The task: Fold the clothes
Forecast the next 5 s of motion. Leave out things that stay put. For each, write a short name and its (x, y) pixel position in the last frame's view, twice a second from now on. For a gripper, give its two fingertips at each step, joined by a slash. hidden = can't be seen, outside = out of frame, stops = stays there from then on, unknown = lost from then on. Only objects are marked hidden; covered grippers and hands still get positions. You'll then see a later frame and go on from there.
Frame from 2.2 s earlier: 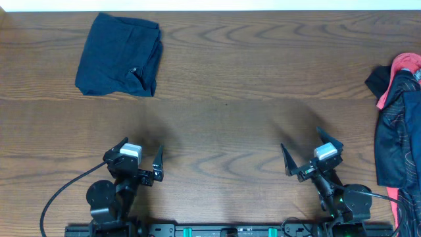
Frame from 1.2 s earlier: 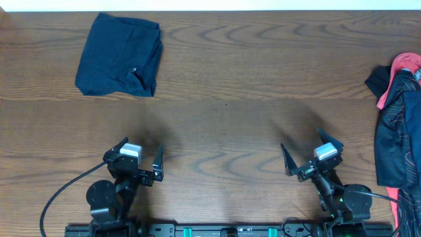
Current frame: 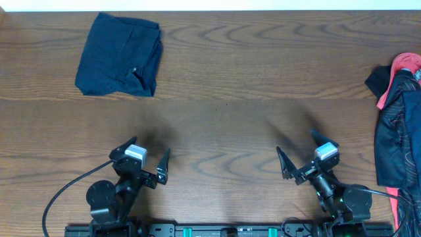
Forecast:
robot's left gripper: (137, 138)/(169, 148) (141, 138)/(170, 146) (142, 137)/(169, 131) (150, 139)/(175, 129) (162, 121)/(189, 127) (160, 125)/(188, 132) stops
robot's right gripper: (277, 148)/(308, 131) (283, 143)/(313, 127) (275, 115)/(303, 110) (297, 92)/(325, 98) (386, 65)/(411, 86) (409, 100)/outside (407, 100)/outside (408, 104)/outside (401, 98)/(420, 109) (416, 111)/outside (407, 105)/outside

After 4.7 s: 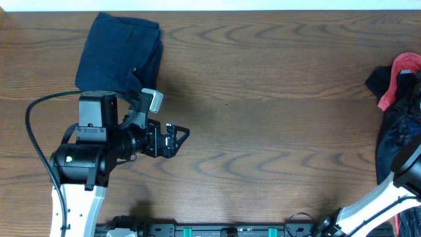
robot's right gripper: (409, 106)/outside (409, 102)/outside (420, 109)/outside (415, 104)/outside outside outside (410, 77)/outside (408, 99)/outside (419, 110)/outside outside outside

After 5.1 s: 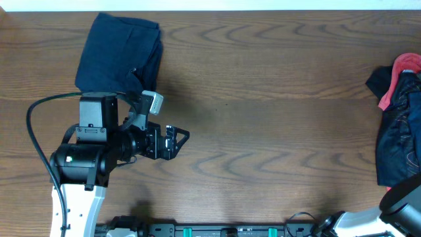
dark blue shorts: (414, 135) (414, 135) (414, 135) (414, 135) (414, 135) (414, 135) (414, 135) (349, 136) (287, 132) (283, 126) (274, 123)
robot's right gripper: outside (414, 111)/outside (415, 119)/outside (412, 131)/outside (416, 137)/outside outside outside (354, 71)/(354, 71) (256, 78)/(276, 75) (302, 86)/(302, 86) (259, 78)/(259, 78)

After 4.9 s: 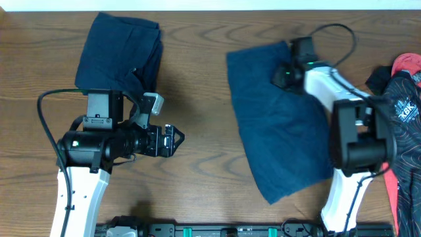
dark blue shorts: (280, 121) (249, 129) (243, 131) (243, 130) (243, 127) (243, 124) (253, 110) (257, 107) stops
robot's left gripper: (156, 133)/(183, 137) (156, 133)/(183, 137) (160, 131)/(180, 134) (156, 128)/(184, 133) (156, 130)/(184, 135) (156, 127)/(184, 132) (156, 125)/(184, 130) (159, 110)/(187, 115) (173, 115)/(181, 116) (173, 117)/(183, 117) (173, 117)/(184, 117)
robot's right gripper: (275, 81)/(275, 81) (223, 98)/(223, 98) (295, 109)/(297, 109) (302, 102)/(304, 103) (302, 103)/(316, 109) (303, 124)/(312, 127) (315, 75)/(315, 76) (312, 81)/(328, 87) (310, 107)/(311, 108) (317, 100)/(318, 101) (326, 81)/(327, 82)

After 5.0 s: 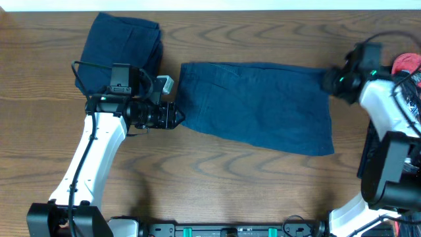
dark blue shorts: (259, 106) (259, 106) (260, 93) (260, 94) (260, 94) (260, 94) (257, 93) (257, 93) (257, 93) (257, 93) (254, 92)
robot's left gripper: (173, 117)/(184, 117) (173, 117)/(184, 117) (172, 112)/(186, 113) (166, 86)/(186, 85) (171, 75)/(190, 75) (182, 78)/(193, 79) (169, 71)/(192, 74) (180, 70)/(194, 72) (179, 71)/(192, 73) (183, 71)/(190, 72) (181, 69)/(187, 69)
robot's right gripper: (326, 81)/(327, 82) (318, 93)/(318, 93) (312, 69)/(312, 69) (327, 64)/(335, 72) (330, 76)/(340, 83) (333, 82)/(343, 90) (333, 81)/(344, 89) (334, 82)/(343, 89) (334, 83)/(343, 90) (334, 83)/(343, 90) (340, 60)/(352, 65)

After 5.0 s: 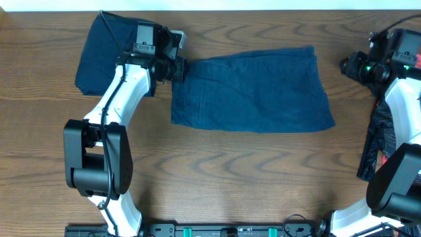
dark blue shorts: (254, 92) (254, 92) (254, 93) (253, 92) (246, 90) (240, 90) (237, 91) stops
robot's left gripper: (181, 69)/(187, 69) (171, 63)/(189, 66) (177, 72)/(191, 75) (183, 74)/(184, 74) (179, 64)/(180, 64) (175, 66)/(176, 66) (173, 64)/(173, 64) (172, 68)/(172, 68) (168, 66)/(169, 66) stops
robot's right gripper: (340, 60)/(352, 65) (316, 62)/(333, 67) (313, 69)/(331, 75) (315, 67)/(333, 73) (326, 61)/(341, 67) (303, 57)/(320, 61) (293, 48)/(310, 50) (288, 53)/(304, 55) (285, 53)/(301, 54) (280, 52)/(294, 52) (279, 57)/(281, 57)

